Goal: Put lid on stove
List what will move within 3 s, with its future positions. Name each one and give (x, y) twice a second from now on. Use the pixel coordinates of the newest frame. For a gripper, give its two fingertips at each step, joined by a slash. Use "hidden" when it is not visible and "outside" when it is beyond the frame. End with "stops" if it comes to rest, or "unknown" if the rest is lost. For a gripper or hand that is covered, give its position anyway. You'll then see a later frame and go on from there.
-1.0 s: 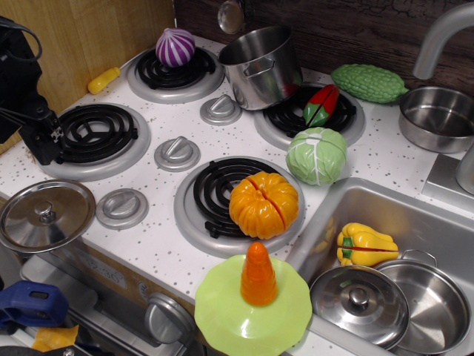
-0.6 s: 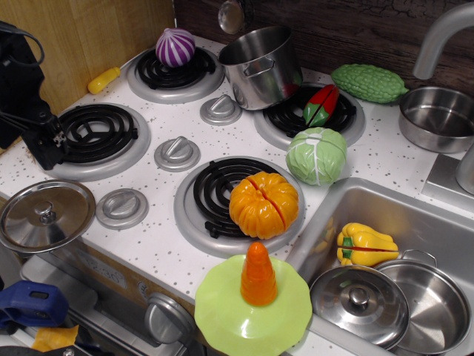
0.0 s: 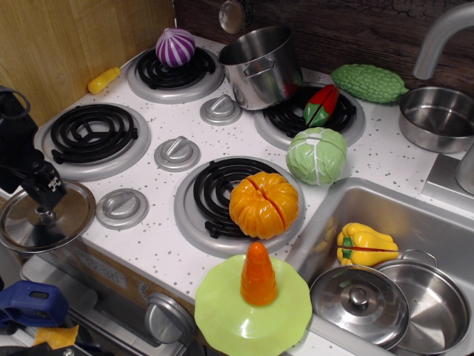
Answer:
round steel lid with knob: (47, 215) (47, 215) (47, 215) (43, 215) (42, 215) (39, 188) (43, 154)
black robot gripper: (11, 193)/(50, 210) (18, 202)/(55, 219) (21, 204)/(58, 221) (33, 211)/(49, 219) (35, 212)/(47, 218) (30, 184)/(43, 191) (33, 151)/(47, 157)

